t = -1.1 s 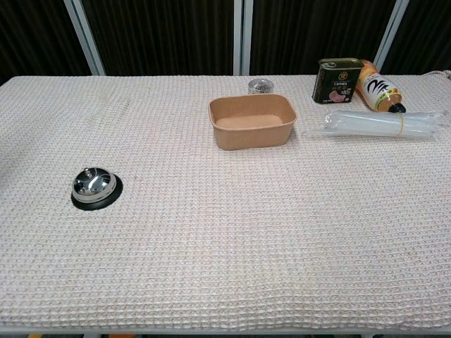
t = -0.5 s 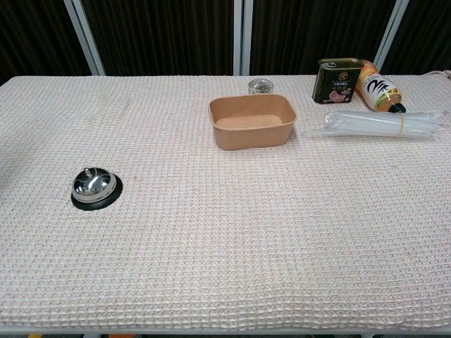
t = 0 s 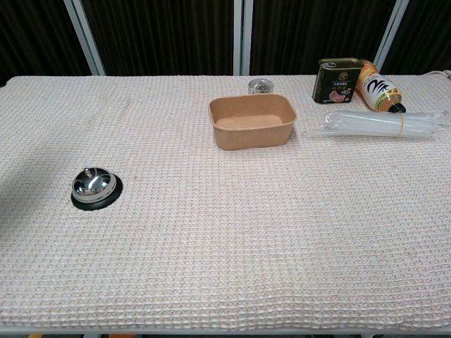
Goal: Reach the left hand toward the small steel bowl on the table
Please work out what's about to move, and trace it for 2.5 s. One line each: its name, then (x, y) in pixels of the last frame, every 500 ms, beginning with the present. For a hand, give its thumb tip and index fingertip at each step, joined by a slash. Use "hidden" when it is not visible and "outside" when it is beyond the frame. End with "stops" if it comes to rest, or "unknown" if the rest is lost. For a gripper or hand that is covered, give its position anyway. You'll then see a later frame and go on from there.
left robot hand: outside (51, 202)/(82, 116) (94, 212)/(113, 138) (101, 202)/(119, 148) (101, 207)/(117, 155) (101, 216)/(118, 166)

